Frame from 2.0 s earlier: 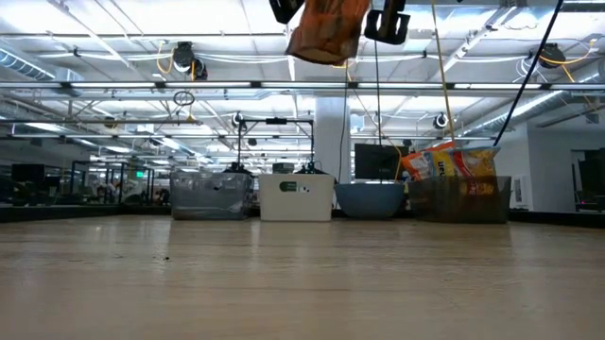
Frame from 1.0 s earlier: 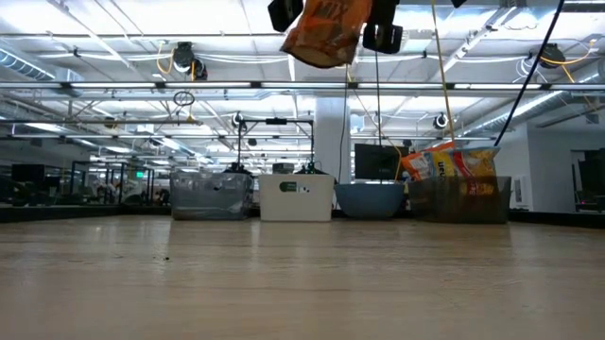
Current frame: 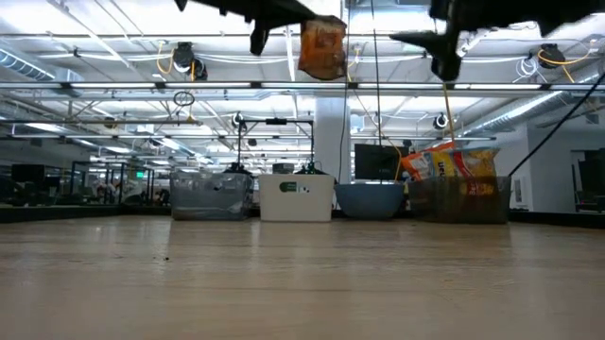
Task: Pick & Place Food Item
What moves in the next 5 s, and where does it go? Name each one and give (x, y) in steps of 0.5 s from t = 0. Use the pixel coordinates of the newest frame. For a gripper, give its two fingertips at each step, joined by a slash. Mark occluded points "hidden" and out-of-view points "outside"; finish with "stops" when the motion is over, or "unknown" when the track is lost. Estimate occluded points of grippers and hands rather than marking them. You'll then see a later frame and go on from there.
orange snack mix bag: (322, 48) (310, 90) (295, 113) (281, 136) (280, 143) (283, 160) (282, 172) (281, 175) (280, 179) stops
robot's left gripper: (313, 13)/(313, 13) (302, 54)/(302, 54) (285, 88)/(285, 88) (273, 110)/(273, 110) (277, 106)/(277, 106) (279, 125)/(279, 125) (282, 141)/(282, 141) (279, 149)/(280, 148) (278, 150)/(280, 148) (277, 148)/(286, 134) (265, 74)/(267, 63)
robot's right gripper: outside/(388, 34) (412, 40)/(410, 74) (409, 52)/(410, 82) (410, 55)/(411, 84) (410, 56)/(412, 85) (410, 56)/(412, 85) (410, 57)/(412, 85) (410, 60)/(412, 88) (410, 61)/(412, 88) (409, 59)/(412, 87) (411, 32)/(408, 61)

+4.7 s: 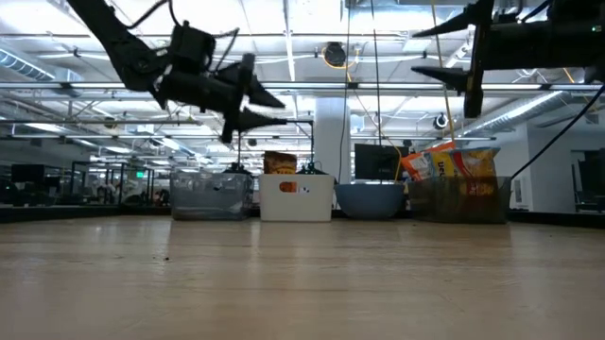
robot's left gripper: (280, 122)/(286, 106) (250, 55)/(251, 45) (212, 12)/(212, 9) outside (159, 24)/(159, 23) (159, 65)/(159, 64) (158, 78)/(158, 77) (154, 94)/(155, 93) (152, 101)/(152, 101) (142, 121)/(143, 120) (152, 121)/(152, 120)
robot's right gripper: (411, 41)/(410, 71) (406, 24)/(403, 47) (406, 12)/(406, 12) (437, 26)/(437, 26) (463, 36)/(463, 36) (491, 63)/(491, 63) (473, 101)/(473, 101) (472, 138)/(472, 138) (474, 156)/(474, 156) (477, 174)/(477, 174) (465, 141)/(465, 141)

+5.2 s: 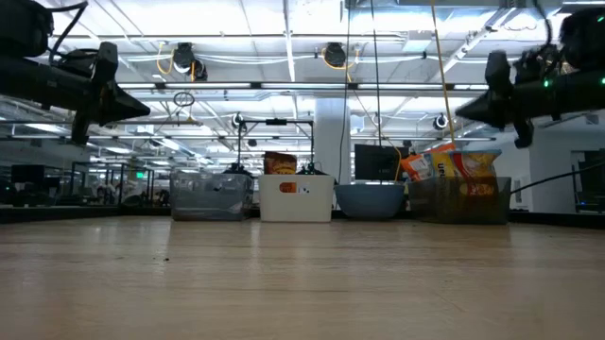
robot's left gripper: (154, 111)/(154, 109) (154, 122)/(155, 121) (154, 127)/(155, 124) (156, 123)/(156, 119) (155, 115)/(155, 112) stops
robot's right gripper: (456, 118)/(456, 118) (441, 106)/(441, 106) (454, 149)/(454, 149) (461, 139)/(461, 139) (460, 137)/(460, 137) (458, 131)/(458, 131) (461, 114)/(461, 114) (462, 111)/(462, 111) (461, 101)/(461, 101) stops

